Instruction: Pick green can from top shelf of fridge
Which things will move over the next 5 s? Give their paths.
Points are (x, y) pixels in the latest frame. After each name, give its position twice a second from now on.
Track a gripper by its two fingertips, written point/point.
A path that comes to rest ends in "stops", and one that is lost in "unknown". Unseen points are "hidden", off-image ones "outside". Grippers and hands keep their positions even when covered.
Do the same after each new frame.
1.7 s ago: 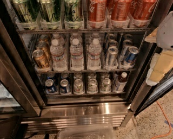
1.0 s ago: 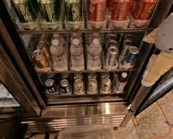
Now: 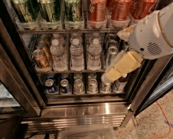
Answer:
robot gripper: (103, 81)/(117, 34) (100, 80)/(117, 34) (79, 77)/(105, 31) (48, 73)/(86, 28) (26, 64)/(74, 23) (36, 52)/(85, 21) (44, 45)/(91, 20) (47, 41)/(95, 19) (43, 37)/(95, 16) (44, 34)/(97, 16) (45, 32)/(98, 15)

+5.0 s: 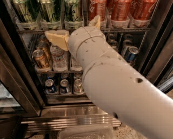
robot gripper: (45, 32)/(98, 15) (45, 30)/(98, 13) (47, 26)/(92, 11) (48, 24)/(90, 10) (50, 20)/(89, 8) (53, 16)/(87, 6) (56, 11)/(86, 3) (57, 11)/(86, 4) (59, 11)/(87, 4) (61, 11)/(87, 4) (61, 10)/(85, 4)

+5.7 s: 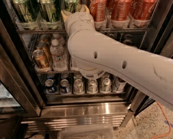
green soda can: (73, 11) (73, 10) (74, 6) (75, 2) (74, 2) (74, 9) (80, 19) (87, 29) (87, 34) (83, 37) (80, 51)
robot gripper: (62, 10)/(82, 5) (62, 10)/(82, 4) (62, 5)/(83, 2) (62, 0)/(84, 0) (61, 0)/(83, 0) (61, 7)/(83, 3) (66, 18)/(88, 11) (75, 28)/(94, 22) (75, 33)/(93, 27) (71, 37)/(89, 30) (68, 52)/(87, 44)

